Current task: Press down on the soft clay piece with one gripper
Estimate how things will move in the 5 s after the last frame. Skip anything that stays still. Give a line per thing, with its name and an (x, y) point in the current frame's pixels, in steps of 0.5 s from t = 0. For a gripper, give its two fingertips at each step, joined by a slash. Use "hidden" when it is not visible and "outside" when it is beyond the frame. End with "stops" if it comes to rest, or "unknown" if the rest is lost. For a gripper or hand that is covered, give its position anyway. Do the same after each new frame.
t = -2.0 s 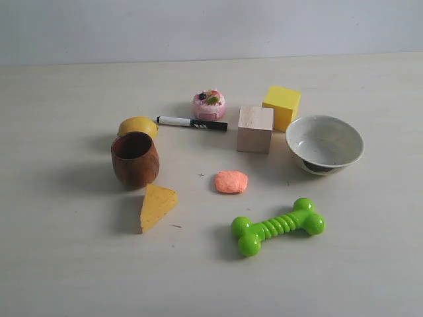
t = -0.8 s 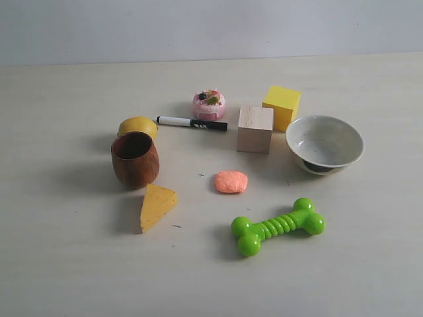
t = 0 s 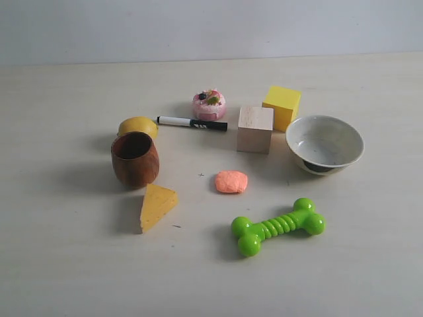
robot's left gripper: outside outside outside outside (68, 33)/(68, 34) (166, 96)/(167, 96) (207, 102)/(207, 103) (201, 128)/(202, 129) (208, 142)/(208, 142) (218, 164)/(218, 164) (240, 170)/(240, 170)

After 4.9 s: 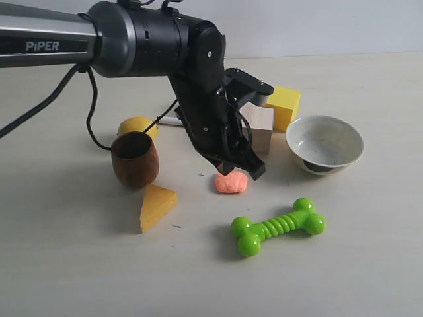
robot's left gripper: (229, 173)/(229, 173) (231, 170)/(232, 170) (233, 170)/(234, 170) (243, 168)/(243, 168) (232, 173)/(232, 174) (231, 183)/(231, 183) (231, 187)/(232, 188) (230, 193)/(230, 193) stops

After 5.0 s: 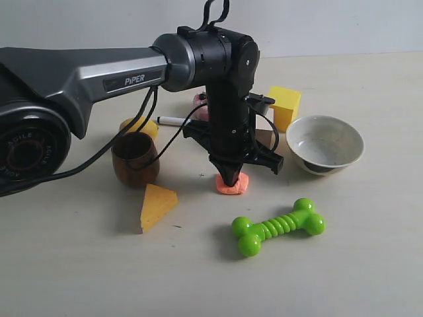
robot's left gripper: (230, 193)/(230, 194) (233, 186)/(234, 186) (244, 175)/(245, 175) (245, 170)/(246, 170) (280, 129)/(281, 130) (264, 57)/(264, 57) outside outside outside outside outside

